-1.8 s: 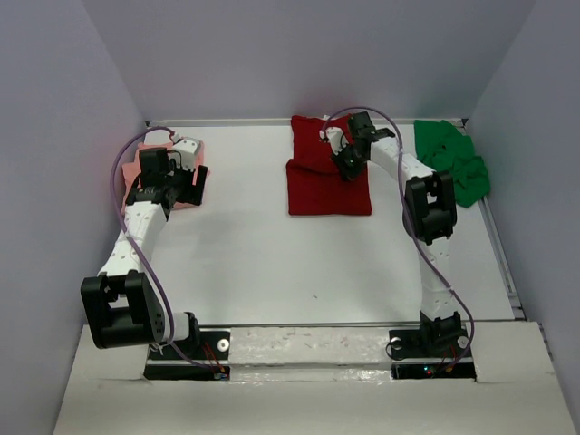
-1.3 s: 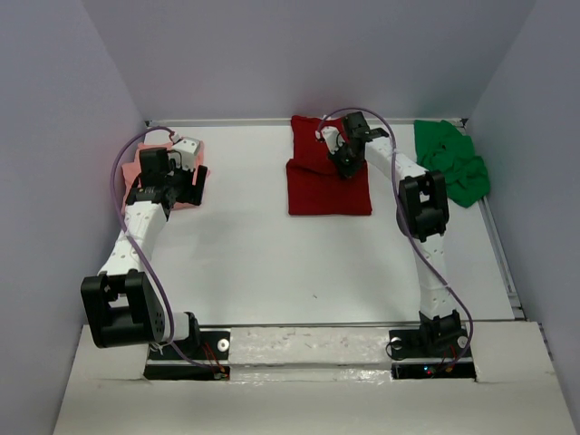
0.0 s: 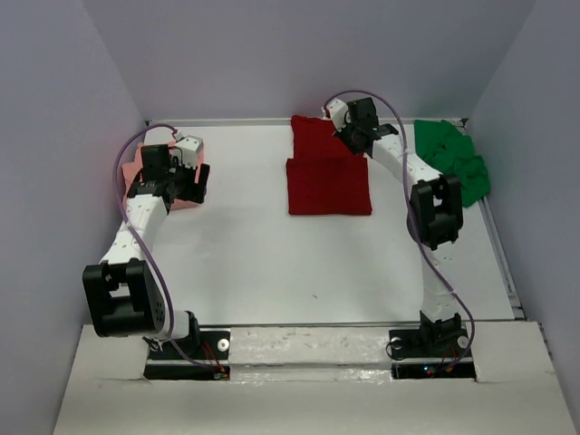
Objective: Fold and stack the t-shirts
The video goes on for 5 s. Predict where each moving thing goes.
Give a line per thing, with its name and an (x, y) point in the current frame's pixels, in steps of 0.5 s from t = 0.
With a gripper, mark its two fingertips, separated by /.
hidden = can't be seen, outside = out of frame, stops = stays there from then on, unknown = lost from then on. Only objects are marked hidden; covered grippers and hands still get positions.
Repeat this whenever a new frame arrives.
left gripper: (201, 203)/(208, 166) (241, 196)/(232, 166) (284, 213)/(267, 177) (288, 217)/(275, 181) (292, 214)/(280, 179) (296, 212)/(285, 177) (298, 213)/(288, 179) (299, 213)/(291, 180) (300, 213)/(294, 182) (299, 213)/(295, 186) (297, 215)/(295, 205)
right gripper: (351, 152)/(357, 154) (361, 142)/(377, 173) (370, 168)/(373, 205) (376, 171)/(375, 209) (377, 176)/(376, 215) (377, 177)/(376, 216) (376, 176)/(374, 214) (373, 174)/(370, 211) (372, 173)/(369, 209) (372, 177)/(368, 212) (372, 205)/(369, 217)

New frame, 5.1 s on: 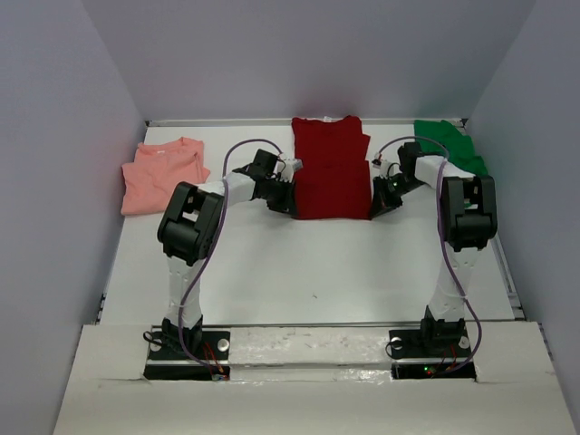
red t-shirt: (331, 169) (330, 173) (333, 185) (333, 179) (330, 176) (328, 175) (328, 174) (329, 171) stops
left gripper: (296, 216)/(295, 208) (294, 215)/(292, 209) (291, 217)/(289, 212) (292, 206)/(290, 200) (291, 183)/(290, 178) (292, 168)/(291, 162) (294, 163)/(293, 158) (296, 159)/(295, 154) (292, 160)/(294, 126) (273, 154)/(276, 118) (261, 176)/(266, 141)
right gripper: (372, 210)/(370, 217) (377, 209)/(376, 216) (383, 219)/(382, 226) (386, 199)/(385, 205) (381, 180)/(380, 186) (377, 166)/(376, 172) (374, 159)/(373, 165) (372, 153)/(371, 158) (364, 124)/(369, 158) (367, 123)/(375, 156) (321, 152)/(340, 169)

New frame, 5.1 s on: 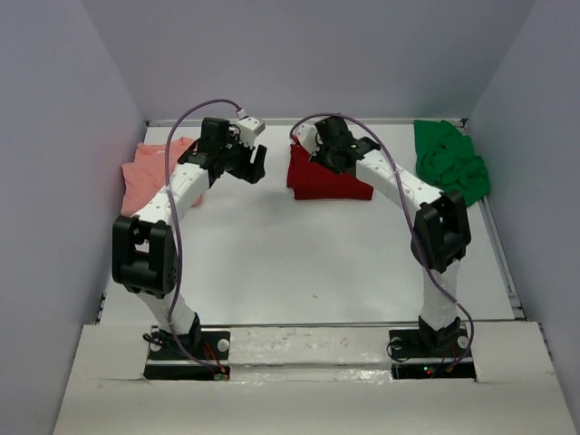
left gripper: (259, 181)/(265, 147) (243, 190)/(248, 155) (242, 188)/(246, 152) (240, 183)/(238, 147) (239, 178)/(230, 142) (239, 178)/(230, 142) (240, 176)/(231, 140) (241, 176)/(232, 141) (242, 177)/(233, 142) (250, 181)/(236, 147) (261, 188)/(247, 160)
right gripper: (310, 160)/(331, 172) (343, 169)/(348, 181) (348, 158)/(353, 171) (337, 92)/(369, 103) (304, 170)/(329, 190) (294, 170)/(320, 191) (277, 186)/(302, 206) (275, 188)/(299, 207) (278, 187)/(303, 205) (294, 189)/(311, 202) (308, 196)/(315, 201)

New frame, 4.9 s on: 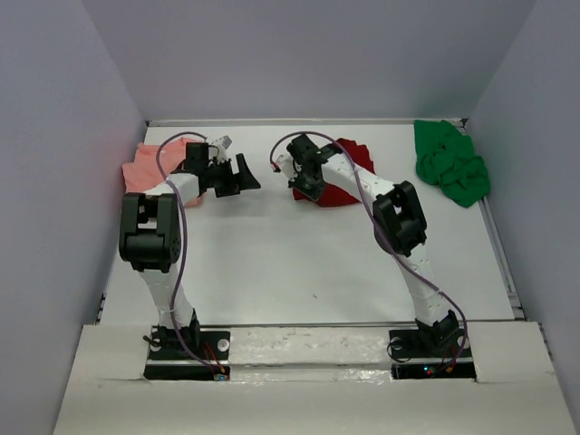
red t-shirt: (333, 173) (330, 178) (328, 180) (324, 182) (322, 183) (318, 185) (306, 188) (288, 185) (248, 183) (210, 178) (191, 172)
left gripper: (260, 187)/(240, 154) (263, 195)/(275, 183) (287, 194)/(279, 169) (286, 194)/(281, 172) (279, 194)/(280, 179) (281, 192)/(281, 184) (282, 187)/(277, 181) (265, 182)/(262, 178) (222, 177)/(221, 172) (188, 167)/(187, 161) (168, 158)/(167, 152)
right gripper: (308, 197)/(315, 201) (307, 194)/(314, 198) (304, 187)/(311, 190) (300, 188)/(307, 192) (297, 193)/(303, 197) (297, 189)/(308, 197) (315, 167)/(342, 192) (368, 172)/(391, 201) (367, 182)/(391, 212) (365, 189)/(387, 219) (363, 192)/(385, 221)

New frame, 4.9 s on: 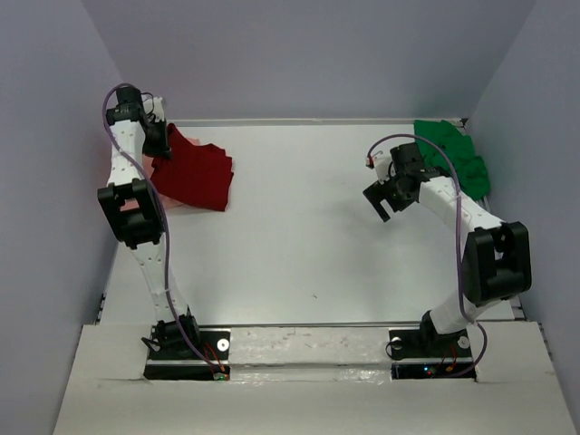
red t-shirt: (192, 172) (185, 170) (176, 170) (172, 171) (179, 173) (209, 168) (195, 157) (179, 154) (168, 156) (165, 166) (162, 169)
left gripper: (169, 159)/(169, 152) (161, 158)/(160, 151) (151, 159)/(150, 152) (150, 159)/(148, 153) (165, 157)/(164, 152) (204, 150)/(202, 144) (194, 140)/(192, 135) (172, 139)/(171, 133) (155, 143)/(153, 137) (138, 160)/(137, 153) (134, 165)/(134, 158)
right gripper: (363, 191)/(385, 221) (362, 193)/(384, 223) (362, 194)/(383, 223) (361, 194)/(383, 223) (361, 194)/(382, 223) (360, 194)/(382, 223) (359, 194)/(382, 222) (359, 196)/(380, 224) (358, 198)/(379, 226) (358, 199)/(379, 227) (357, 202)/(378, 231)

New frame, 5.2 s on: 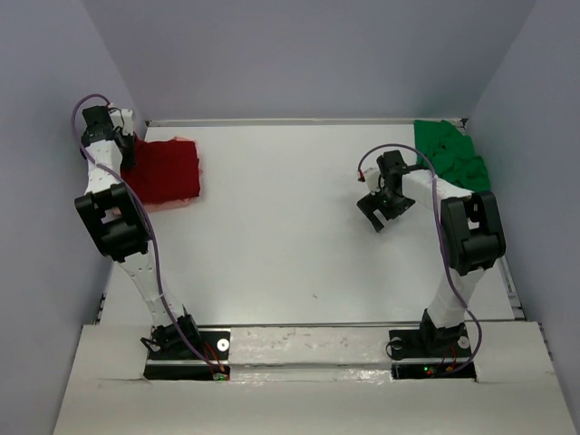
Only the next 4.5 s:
left gripper: (132, 167)/(133, 160) (135, 169)/(136, 163) (146, 169)/(147, 163) (147, 162)/(149, 155) (132, 142)/(135, 135) (147, 155)/(150, 150) (147, 158)/(149, 153) (148, 160)/(151, 155) (145, 159)/(148, 155) (149, 150)/(148, 122)
right gripper: (357, 203)/(378, 232) (357, 203)/(378, 232) (357, 203)/(378, 232) (358, 203)/(379, 232) (359, 202)/(381, 230) (391, 221)/(396, 225) (396, 222)/(400, 225) (396, 221)/(401, 224) (396, 222)/(401, 225) (379, 207)/(395, 226)

